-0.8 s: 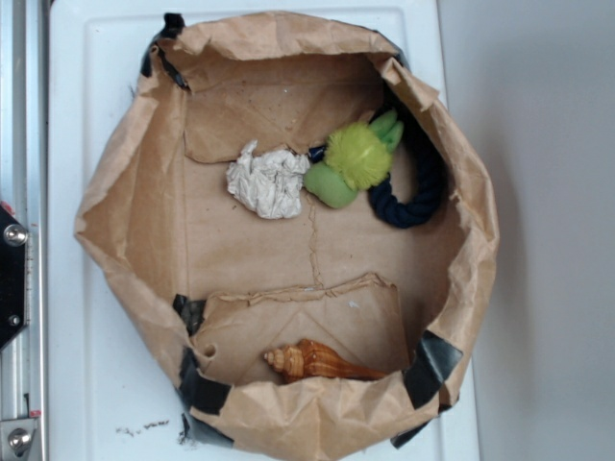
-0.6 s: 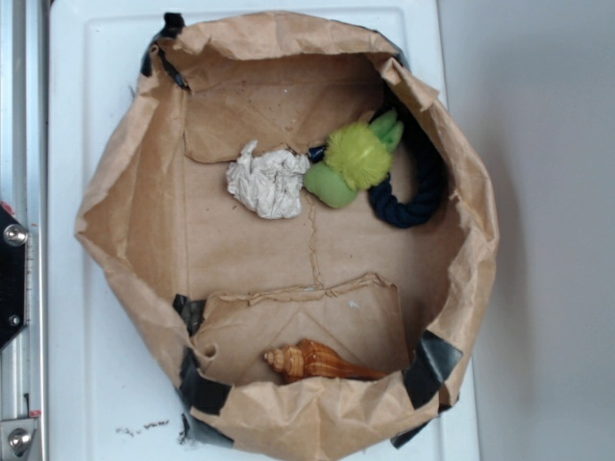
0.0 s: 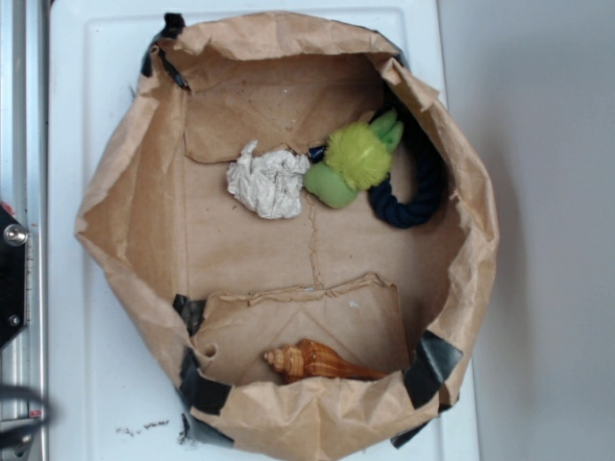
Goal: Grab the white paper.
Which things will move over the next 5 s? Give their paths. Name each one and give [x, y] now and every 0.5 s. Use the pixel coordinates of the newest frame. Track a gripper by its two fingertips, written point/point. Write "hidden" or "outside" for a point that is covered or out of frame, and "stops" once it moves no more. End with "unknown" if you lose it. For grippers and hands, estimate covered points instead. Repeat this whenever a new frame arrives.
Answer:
black robot gripper: outside [287, 309]/[285, 197] [248, 248]/[245, 148] [228, 217]/[225, 123] [233, 218]/[229, 124] [246, 229]/[242, 138] [259, 240]/[253, 154] [259, 241]/[256, 155] [256, 242]/[259, 154] [272, 241]/[284, 168] [278, 240]/[286, 180]

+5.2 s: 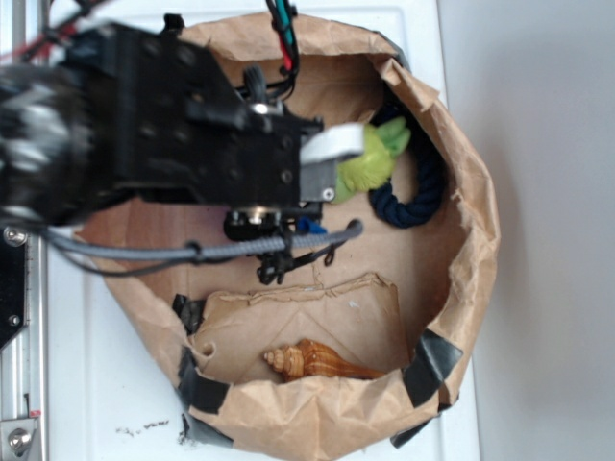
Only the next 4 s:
crumpled white paper: hidden [259, 184] [259, 184] [259, 184] [259, 184] [259, 189] [256, 196] [255, 198] [251, 196]
black robot gripper: [275, 240]/[280, 184] [289, 216]/[285, 167] [286, 216]/[279, 150] [262, 239]/[254, 147] [277, 236]/[268, 150] [291, 243]/[280, 159] [293, 250]/[283, 172] [292, 245]/[283, 181] [315, 242]/[303, 188]

